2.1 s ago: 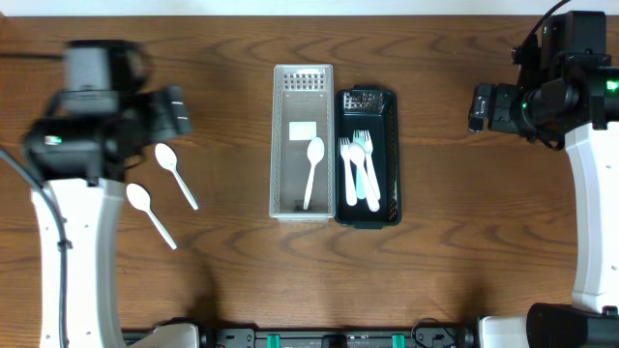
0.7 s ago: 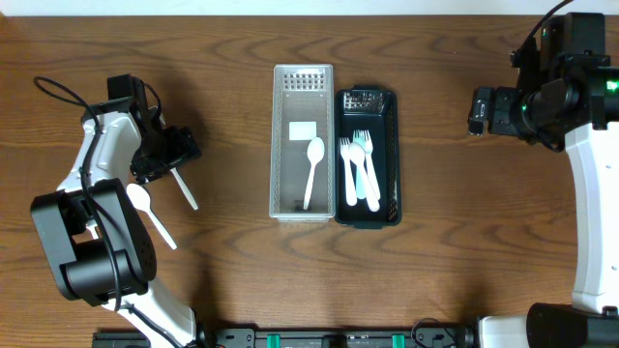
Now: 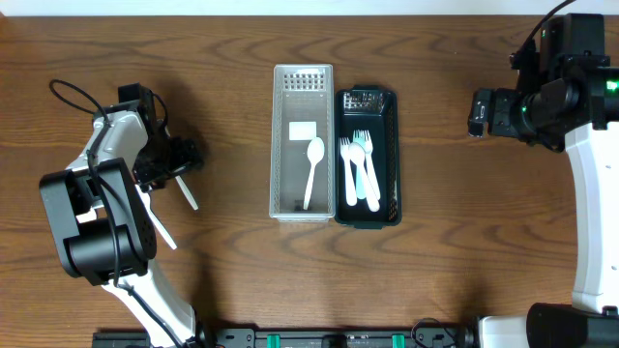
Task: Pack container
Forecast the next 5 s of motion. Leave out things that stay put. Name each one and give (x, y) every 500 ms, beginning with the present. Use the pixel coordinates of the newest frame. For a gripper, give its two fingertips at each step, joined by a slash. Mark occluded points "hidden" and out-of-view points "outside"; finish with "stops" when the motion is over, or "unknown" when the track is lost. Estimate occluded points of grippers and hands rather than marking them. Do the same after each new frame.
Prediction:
white plastic spoon: (176, 175) (176, 175) (176, 175) (182, 173) (186, 173) (187, 175) (264, 156) (294, 166) (295, 172) stops
robot's left gripper: (162, 186)/(197, 168) (158, 186)/(192, 170) (157, 185)/(189, 171) (171, 177)/(183, 172) (184, 173)/(187, 172) (185, 179)/(186, 179) (268, 142)/(269, 142) (297, 161)/(299, 161) (262, 143)/(304, 152) (90, 167)/(144, 135) (117, 221)/(152, 187)

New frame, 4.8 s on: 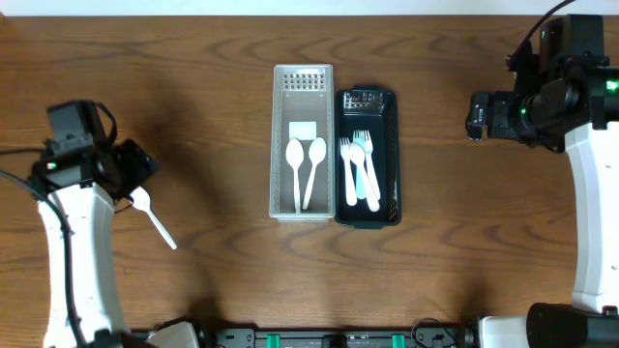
white plastic spoon: (151, 215) (151, 215) (151, 215) (153, 214) (157, 210) (204, 182) (270, 165) (298, 177) stops
robot's left gripper: (100, 204)/(139, 167) (131, 228)/(164, 195) (140, 226)/(172, 194) (153, 213)/(160, 206) (156, 210)/(157, 209) (185, 176)/(186, 175) (288, 149)/(289, 149) (287, 168)/(303, 169) (246, 116)/(298, 124) (54, 180)/(105, 142) (66, 247)/(96, 203)
robot's right gripper: (468, 122)/(525, 128) (468, 127)/(525, 133) (469, 128)/(526, 134) (470, 129)/(527, 134) (470, 129)/(527, 135) (470, 132)/(527, 137) stops

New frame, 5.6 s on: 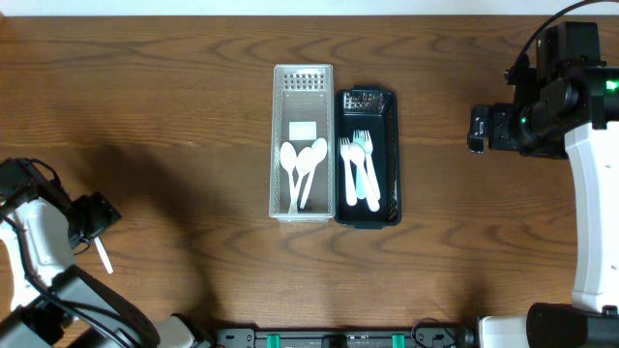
white plastic spoon: (93, 234) (93, 234) (95, 233) (98, 232) (101, 231) (102, 228) (186, 180) (270, 131) (296, 158) stops
robot's left gripper: (66, 252)/(108, 221) (68, 246)/(113, 225) (80, 238)/(123, 219) (92, 229)/(112, 220) (99, 227)/(107, 223) (101, 225)/(102, 224) (124, 151)/(125, 151) (277, 120)/(278, 120) (299, 149)/(300, 150) (273, 137)/(317, 148) (169, 63)/(229, 61)
robot's right gripper: (470, 138)/(528, 144) (470, 141)/(528, 147) (470, 144)/(528, 150) (470, 145)/(528, 151) (470, 145)/(528, 151) (470, 144)/(528, 149) (470, 132)/(528, 138) (470, 132)/(527, 138) (470, 133)/(527, 139) (470, 131)/(527, 136) (453, 41)/(512, 37)

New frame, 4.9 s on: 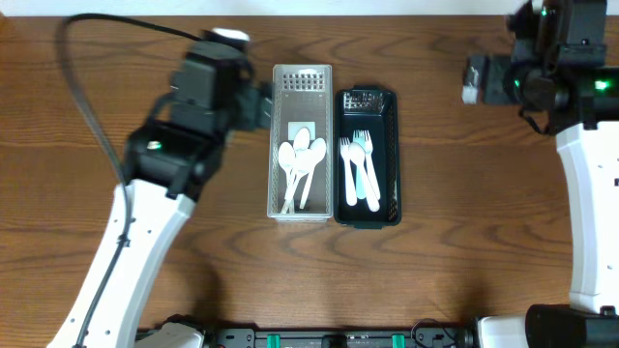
robot's left gripper: (196, 79)/(255, 83) (114, 55)/(172, 45) (103, 99)/(165, 86) (126, 205)/(185, 194) (125, 206)/(184, 195) (126, 206)/(184, 195) (126, 206)/(184, 195) (126, 206)/(184, 195) (126, 206)/(184, 195) (144, 222)/(201, 217) (156, 194)/(211, 194)
robot's right gripper: (463, 67)/(521, 68) (426, 20)/(485, 5) (459, 80)/(522, 67) (455, 183)/(512, 177) (455, 186)/(512, 182) (453, 197)/(509, 192) (450, 186)/(507, 181) (442, 196)/(495, 190) stops

